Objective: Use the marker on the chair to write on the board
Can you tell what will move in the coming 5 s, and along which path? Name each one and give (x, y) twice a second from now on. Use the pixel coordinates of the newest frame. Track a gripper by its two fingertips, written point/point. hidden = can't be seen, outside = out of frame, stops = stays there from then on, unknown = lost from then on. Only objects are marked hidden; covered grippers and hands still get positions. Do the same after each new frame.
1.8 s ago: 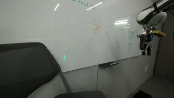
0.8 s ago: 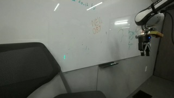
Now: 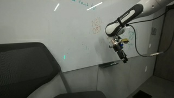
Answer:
gripper: (127, 61)/(126, 63) (122, 65)/(123, 68) (116, 68)/(119, 71) (109, 64)/(112, 67) (111, 63)/(114, 67) (117, 67)/(121, 70) (129, 72)/(133, 79) (140, 75)/(145, 85) (135, 63)/(140, 75) (127, 54)/(131, 65) (128, 54)/(132, 65)

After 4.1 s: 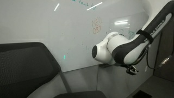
gripper: (132, 60)/(136, 71) (127, 54)/(131, 64) (127, 55)/(131, 65) (110, 58)/(113, 67) (100, 66)/(104, 75) (90, 71)/(94, 81) (81, 78)/(86, 89) (80, 85)/(86, 95) outside outside outside

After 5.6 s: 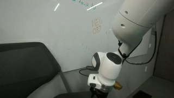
gripper: outside outside outside outside outside outside outside outside (85, 87)/outside (85, 88)/outside (86, 90)/outside

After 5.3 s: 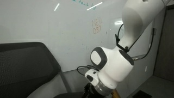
orange and white marker: hidden hidden hidden hidden hidden hidden hidden (94, 97) (94, 85) (97, 72) (101, 60)
gripper: outside outside outside outside outside outside outside outside (95, 84)/(94, 87) (97, 73)/(96, 75) (102, 60)/(101, 62)

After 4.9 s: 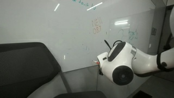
orange and white marker: (100, 64) hidden hidden hidden (92, 45) (90, 40) (90, 36) (90, 34) (89, 33) (87, 32) (86, 30)
gripper: (101, 63)/(100, 66) (101, 50)/(100, 52) (95, 43)/(94, 46) (94, 46)/(94, 48) (93, 44)/(93, 46) (92, 39)/(92, 41) (92, 34)/(92, 37) (92, 32)/(92, 34) (91, 32)/(91, 34) (90, 31)/(89, 34) (88, 29)/(88, 31)

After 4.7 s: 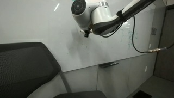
orange and white marker: (87, 32) (86, 29) hidden hidden hidden hidden hidden (94, 68) (93, 81) hidden hidden
gripper: (89, 31)/(89, 33) (88, 28)/(88, 30) (93, 28)/(92, 30) (94, 29)/(93, 32) (87, 33)/(87, 35) (85, 39)/(85, 42) (93, 51)/(93, 54) (94, 64)/(95, 66) (93, 80)/(94, 82) outside outside

